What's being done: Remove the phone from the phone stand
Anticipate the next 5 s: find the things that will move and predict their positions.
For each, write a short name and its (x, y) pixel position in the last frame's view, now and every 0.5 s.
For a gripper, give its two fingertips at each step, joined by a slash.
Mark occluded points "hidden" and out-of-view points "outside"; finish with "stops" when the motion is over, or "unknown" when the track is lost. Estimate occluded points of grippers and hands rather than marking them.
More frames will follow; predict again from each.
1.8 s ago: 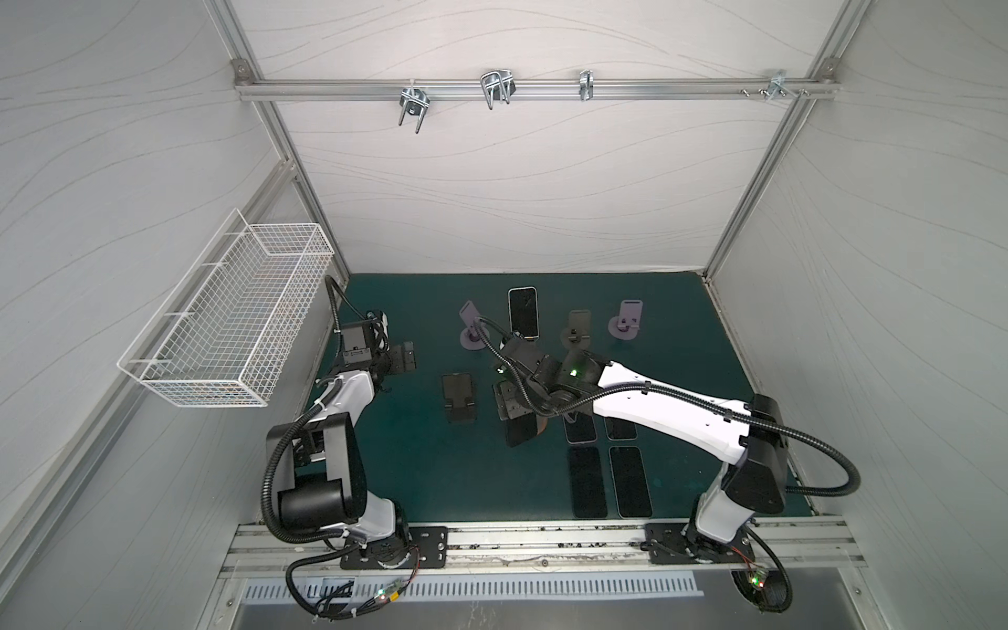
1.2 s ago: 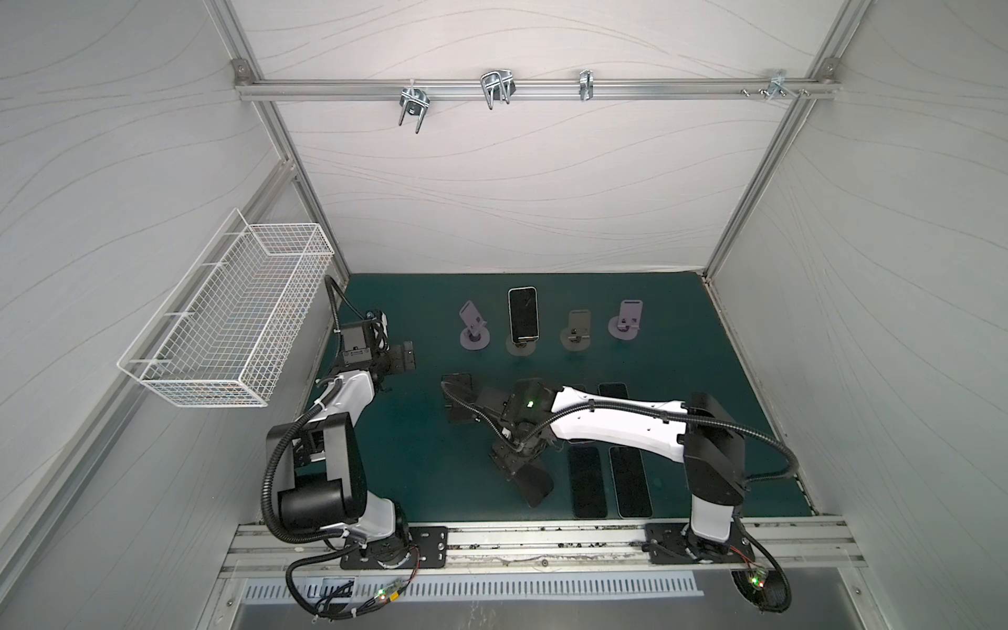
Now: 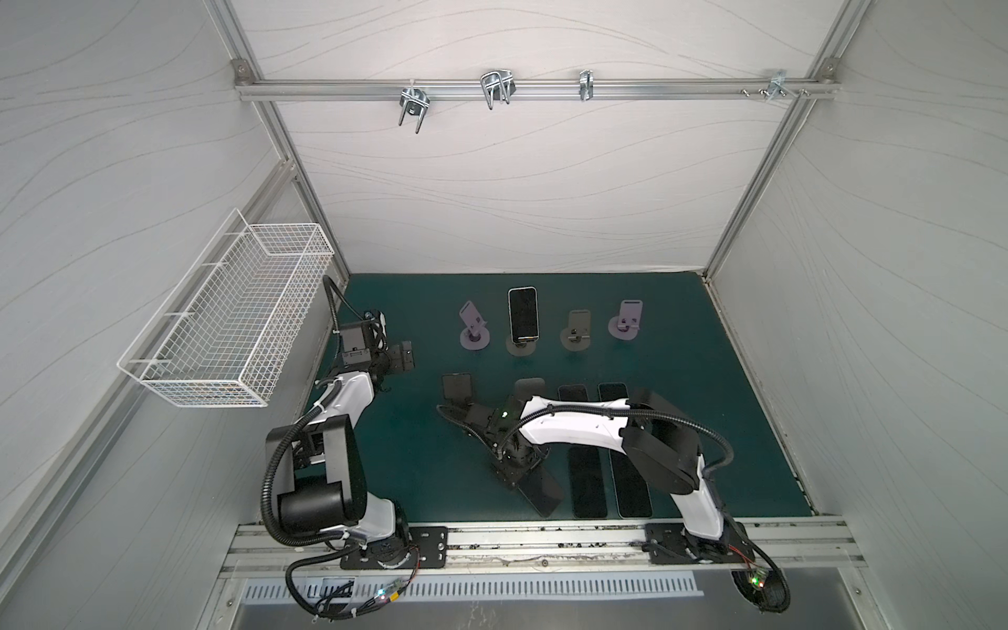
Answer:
right gripper: (509, 485)/(542, 466) (509, 486)/(543, 467) (510, 486)/(545, 468) (516, 484)/(551, 470) (519, 478)/(555, 465) (514, 474)/(549, 458) (509, 469)/(543, 452) (529, 422)/(553, 416) (510, 411)/(537, 406) (514, 407)/(533, 403) (517, 405)/(531, 402)

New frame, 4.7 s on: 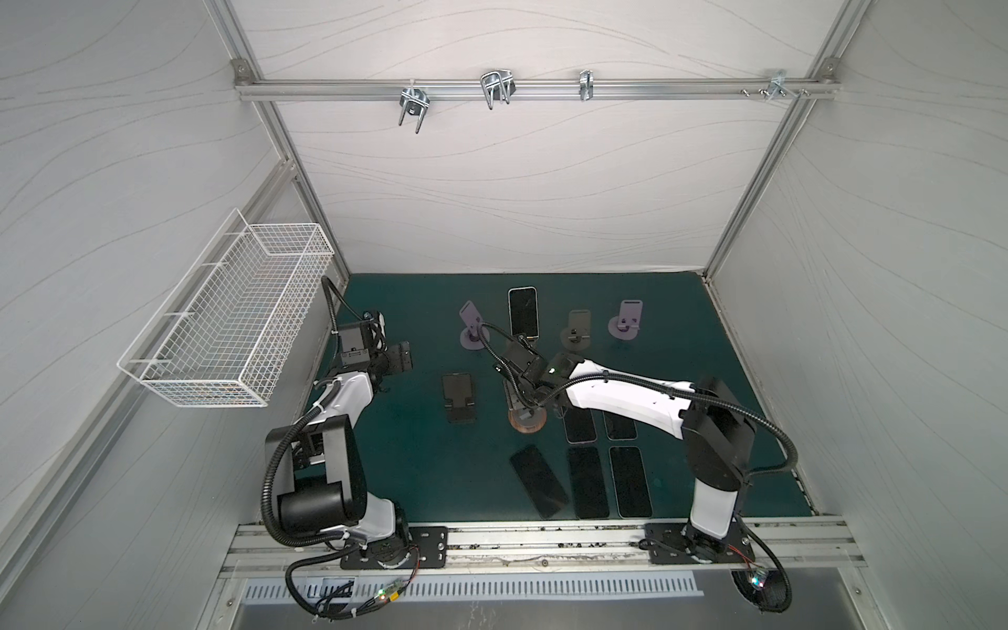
phone stand with round wooden base: (526, 406) (534, 394) (579, 371) (644, 364) (668, 369) stops
right gripper: (515, 405)/(531, 402) (526, 393)/(540, 390) (574, 368)/(586, 366) (640, 355)/(653, 357) (662, 354)/(678, 359) (654, 346)/(668, 343) (631, 330)/(636, 308) (559, 322)/(560, 300) (512, 318)/(513, 295) (503, 318)/(503, 295) (499, 319)/(505, 299)

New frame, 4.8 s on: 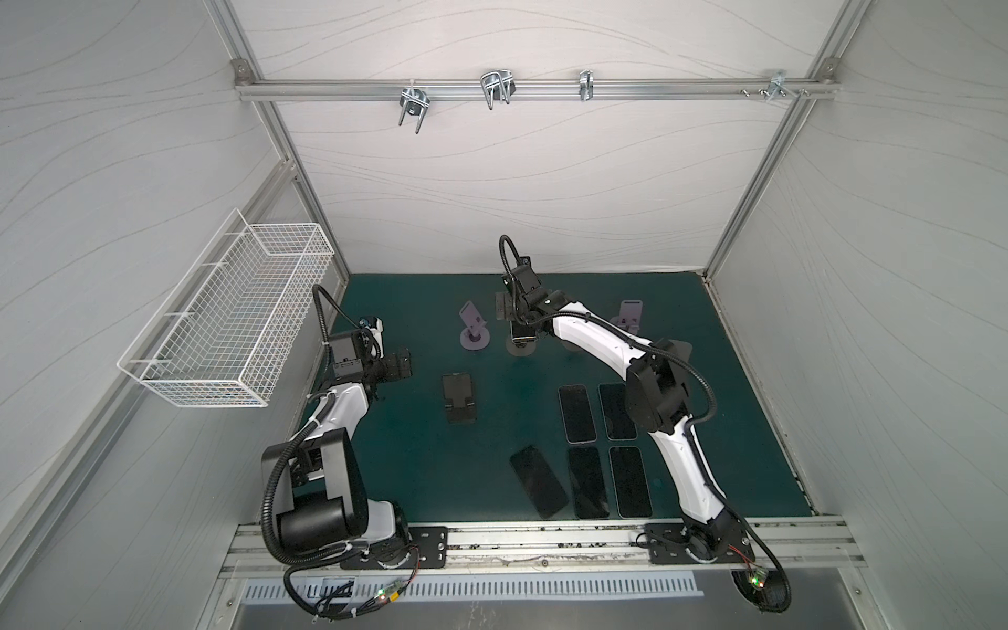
white-edged phone: (523, 312) (522, 314) (521, 315) (516, 309) (506, 326) (523, 370) (534, 401) (535, 410) stops
right gripper: (498, 318)/(498, 295) (501, 319)/(517, 307) (504, 318)/(532, 315) (501, 313)/(529, 310) (490, 328)/(520, 322) (506, 369)/(538, 364) (515, 397)/(550, 393) (516, 406)/(553, 402) stops

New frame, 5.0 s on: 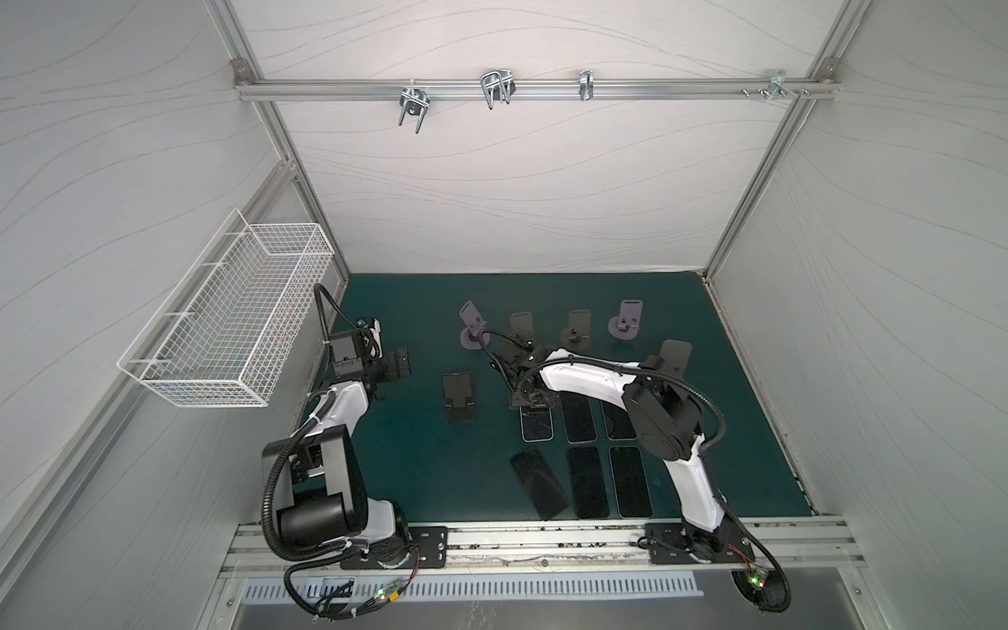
left gripper: (408, 373)/(406, 351) (408, 373)/(406, 351) (408, 373)/(406, 350) (408, 373)/(406, 350) (409, 374)/(407, 352) (411, 372)/(409, 352) (417, 367)/(414, 346) (424, 367)/(419, 346) (429, 375)/(424, 354) (434, 380)/(429, 360) (437, 382)/(432, 363)
right gripper: (513, 406)/(554, 403) (513, 406)/(554, 403) (513, 405)/(556, 402) (524, 385)/(557, 382) (570, 369)/(583, 358) (636, 381)/(635, 359) (650, 389)/(652, 368) (646, 386)/(647, 365) (641, 386)/(640, 364) stops

